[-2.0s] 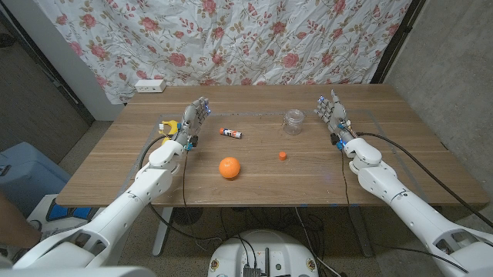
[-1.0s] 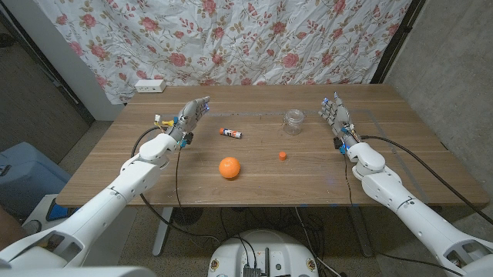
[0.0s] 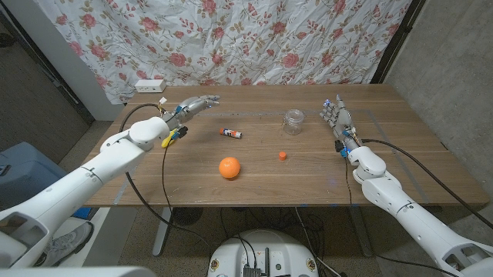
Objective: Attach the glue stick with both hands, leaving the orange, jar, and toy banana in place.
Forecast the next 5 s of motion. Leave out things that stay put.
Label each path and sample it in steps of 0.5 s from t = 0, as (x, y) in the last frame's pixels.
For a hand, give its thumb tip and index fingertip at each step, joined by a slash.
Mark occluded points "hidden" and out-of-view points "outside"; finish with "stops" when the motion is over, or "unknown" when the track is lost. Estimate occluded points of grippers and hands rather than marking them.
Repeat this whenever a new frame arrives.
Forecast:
left robot hand: (218, 103)/(220, 97) (220, 109)/(221, 100) (216, 112)/(221, 103) (216, 117)/(223, 107) (217, 122)/(226, 109) (220, 127)/(230, 113) (223, 133)/(235, 118) (227, 138)/(238, 125) (230, 139)/(235, 129) stops

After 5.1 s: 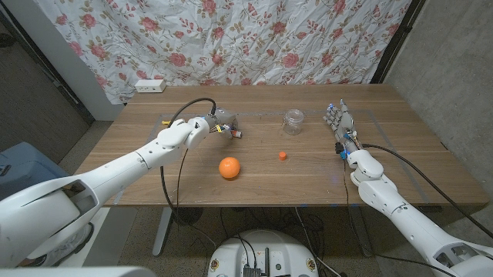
glue stick body: (230, 132) (230, 132) (230, 132) (229, 133) (227, 129) (227, 126) (228, 123) (229, 121) (231, 120) (233, 119) (235, 118)
left robot hand: (231, 138)/(233, 129) (231, 137)/(233, 129) (231, 137)/(232, 129) (229, 138)/(230, 129) (227, 135)/(229, 125) (227, 131)/(229, 122) (228, 128)/(229, 119) (229, 125)/(229, 117) (230, 124)/(231, 116) (231, 122)/(233, 115) (233, 120)/(234, 114)
right robot hand: (342, 100)/(330, 105) (342, 100)/(330, 105) (341, 99)/(330, 105) (341, 97)/(330, 102) (340, 96)/(330, 102) (335, 96)/(327, 101) (328, 102)/(324, 101) (320, 111)/(319, 102) (310, 116)/(314, 105) (301, 122)/(308, 108) (300, 129)/(301, 113)

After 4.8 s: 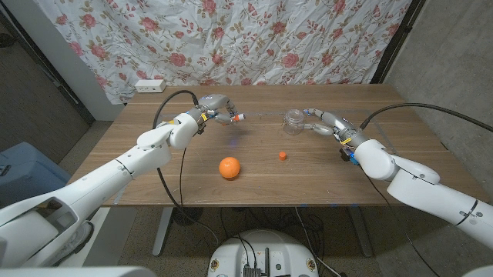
right robot hand: (301, 126)/(303, 111) (298, 133)/(297, 116) (293, 141)/(292, 120) (289, 148)/(287, 126) (286, 154)/(282, 133) (284, 158)/(279, 138) (284, 160)/(278, 141) (283, 163)/(277, 145) (283, 166)/(277, 148) (283, 165)/(277, 148) (283, 162)/(277, 149)

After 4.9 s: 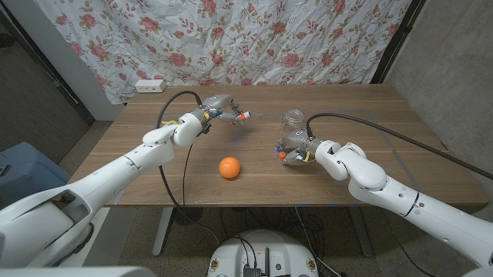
orange glue stick cap: (283, 155) (282, 155) (282, 155) (282, 155) (282, 155) (282, 154) (283, 152) (285, 146) (286, 140) (286, 133) (286, 126)
right robot hand: (283, 162)/(277, 149) (283, 161)/(277, 150) (283, 160)/(278, 151) (283, 160)/(279, 151) (283, 160)/(279, 151) (283, 158)/(280, 150) (284, 155)/(281, 148) (286, 149)/(283, 142) (287, 143)/(285, 136) (288, 136)/(286, 129) (288, 129)/(287, 122)

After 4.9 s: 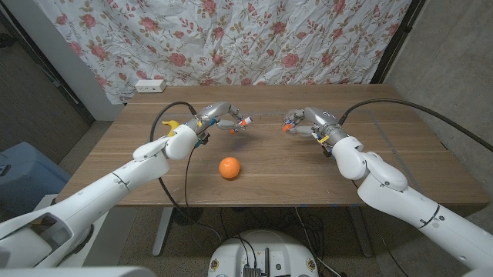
glue stick body: (241, 125) (242, 124) (244, 123) (246, 123) (248, 123) (252, 122) stops
orange glue stick cap: (287, 127) (284, 121) (281, 117) (279, 113) (277, 112) (274, 111) (271, 111) (269, 111) (266, 111) stops
left robot hand: (238, 126)/(240, 120) (239, 125)/(241, 119) (240, 125)/(243, 119) (242, 125)/(245, 119) (246, 124)/(249, 117) (249, 123)/(251, 116) stops
right robot hand: (289, 130)/(287, 123) (286, 125)/(286, 117) (284, 120)/(284, 112) (281, 116)/(281, 109) (279, 115)/(279, 107) (276, 114)/(277, 106) (274, 114)/(274, 106) (271, 114)/(272, 106) (269, 114)/(269, 106) stops

